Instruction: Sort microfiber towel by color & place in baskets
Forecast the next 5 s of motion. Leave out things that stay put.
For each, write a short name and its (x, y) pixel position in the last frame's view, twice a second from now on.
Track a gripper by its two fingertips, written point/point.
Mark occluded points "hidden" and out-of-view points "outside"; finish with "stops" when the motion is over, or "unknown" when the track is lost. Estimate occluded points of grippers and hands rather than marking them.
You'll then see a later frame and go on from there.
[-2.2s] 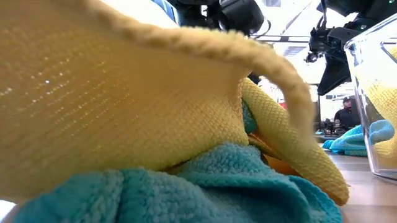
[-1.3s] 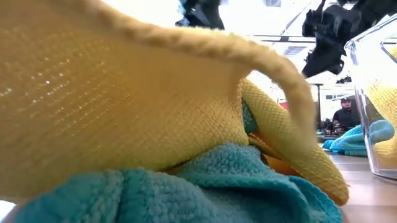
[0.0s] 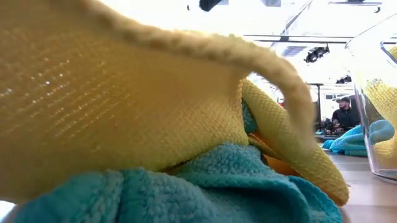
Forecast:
yellow microfiber towel: (254, 121) (254, 121) (251, 114) (243, 105) (248, 86) (271, 46) (285, 22) hidden hidden hidden hidden
robot's left gripper: (93, 30)/(89, 24) (81, 23)/(76, 15) (76, 17)/(71, 9) (76, 16)/(71, 7) (76, 17)/(71, 8) (76, 17)/(71, 9) (76, 17)/(70, 9) (76, 16)/(71, 7) (76, 16)/(71, 7) (77, 16)/(71, 8) (80, 18)/(74, 10)
robot's right gripper: (207, 16)/(207, 16) (195, 60)/(204, 65) (139, 88)/(169, 99) (152, 117)/(163, 118) (167, 51)/(168, 52) outside outside outside outside outside outside

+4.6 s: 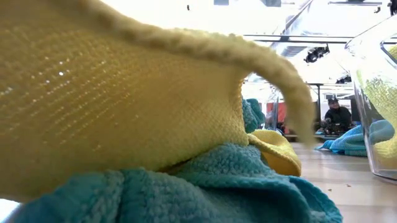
robot's left gripper: (78, 17)/(72, 9) (80, 18)/(74, 10) (80, 17)/(74, 10) (80, 17)/(74, 10) (80, 17)/(74, 10) (80, 17)/(74, 10) (80, 17)/(74, 10) (80, 17)/(74, 10) (80, 17)/(74, 10) (83, 19)/(77, 12) (105, 25)/(102, 20)
robot's right gripper: outside outside outside outside outside outside outside outside outside outside outside/(335, 1)

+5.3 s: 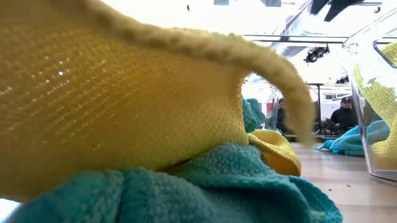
robot's left gripper: (121, 26)/(119, 21) (139, 28)/(139, 25) (142, 44)/(143, 43) (144, 45)/(145, 44) (148, 42)/(159, 35) (151, 41)/(162, 34) (156, 52)/(169, 44) (167, 115)/(182, 111) (180, 89)/(180, 89) outside outside
robot's right gripper: (314, 18)/(325, 23) (335, 51)/(340, 56) (341, 69)/(344, 73) (344, 68)/(346, 72) (344, 68)/(346, 72) (348, 69)/(349, 74) (350, 70)/(352, 74) (350, 70)/(352, 74) (352, 72)/(353, 75) (353, 72)/(353, 76) (349, 70)/(350, 74)

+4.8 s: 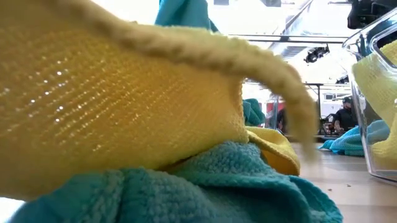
teal microfiber towel: (187, 34) (177, 32) (185, 36) hidden hidden hidden hidden hidden hidden hidden hidden
robot's left gripper: outside outside outside (190, 52)/(190, 52) (188, 102)/(188, 102) (187, 124)/(187, 124) (194, 111)/(195, 111) (183, 62)/(185, 60) (163, 33)/(164, 29) (143, 49)/(143, 44) (116, 56)/(117, 51)
robot's right gripper: (351, 71)/(352, 75) (348, 70)/(350, 74) (345, 70)/(348, 74) (343, 69)/(346, 73) (343, 69)/(346, 74) (343, 69)/(347, 74) (344, 70)/(347, 75) (344, 70)/(347, 75) (340, 65)/(343, 70) (335, 67)/(337, 70) (355, 99)/(355, 99)

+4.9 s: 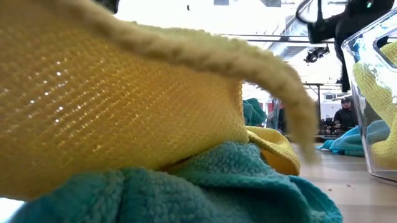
blue microfiber towel: (361, 141) (361, 141) (356, 144) (353, 138) (330, 101) (282, 62) (249, 85) (254, 104) (254, 116) (253, 115) (252, 114)
robot's left gripper: (119, 55)/(120, 49) (113, 59)/(114, 54) (113, 60)/(112, 56) (118, 64)/(118, 61) stops
robot's right gripper: (344, 91)/(344, 91) (370, 107)/(375, 105) (388, 152)/outside (375, 155)/(380, 154) (345, 100)/(346, 100) (267, 21)/(267, 21) (247, 75)/(247, 75) (251, 128)/(251, 127) (245, 137)/(247, 136) (237, 97)/(239, 99) (276, 49)/(281, 55)

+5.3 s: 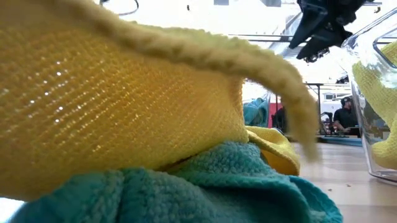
yellow microfiber towel: hidden hidden hidden hidden (160, 30) (243, 26) (287, 27) (292, 34) (292, 38) (304, 45) (313, 51)
robot's left gripper: (101, 83)/(102, 80) (88, 115)/(89, 117) (80, 140)/(82, 140) (94, 100)/(94, 100) (141, 17)/(141, 17) outside outside (285, 5)/(285, 5) outside outside (282, 3)/outside
robot's right gripper: (290, 49)/(297, 58) (291, 59)/(299, 68) (292, 59)/(299, 68) (312, 50)/(315, 59) (342, 40)/(339, 49) outside/(314, 3) outside outside/(280, 3) (276, 15)/(273, 19) (281, 27)/(280, 28) (297, 41)/(297, 42)

